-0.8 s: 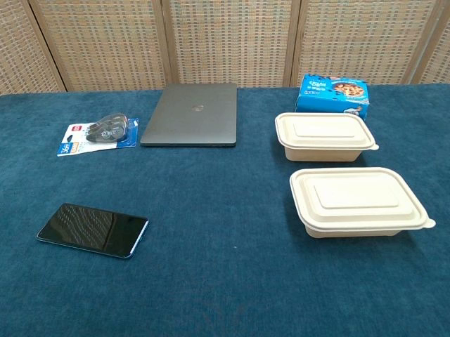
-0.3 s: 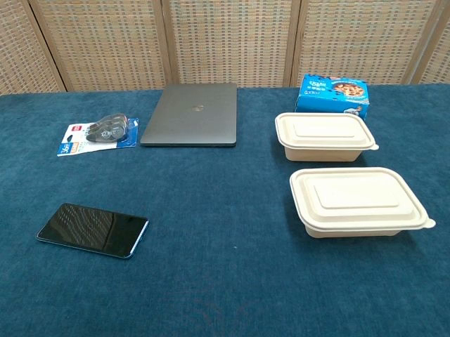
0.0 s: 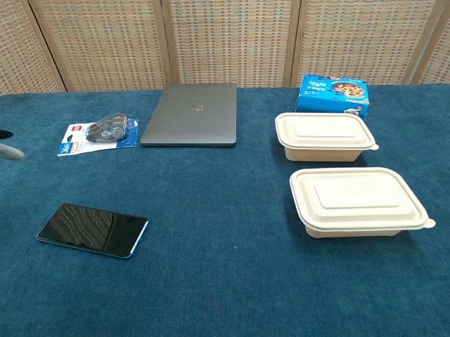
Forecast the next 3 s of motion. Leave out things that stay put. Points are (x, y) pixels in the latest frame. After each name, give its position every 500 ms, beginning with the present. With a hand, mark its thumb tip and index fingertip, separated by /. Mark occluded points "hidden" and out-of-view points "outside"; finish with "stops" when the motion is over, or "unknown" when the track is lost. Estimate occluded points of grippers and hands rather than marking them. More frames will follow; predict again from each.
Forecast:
blue smartphone with black screen: (94, 230) (94, 230) (94, 230) (94, 230) (101, 214) (119, 188) (145, 178)
left robot hand: (0, 209)/(23, 156) (55, 240)/(83, 190) (78, 254)/(109, 206) (82, 253)/(111, 211) (87, 228)/(113, 204) (106, 189)/(134, 160) (121, 145)/(146, 82)

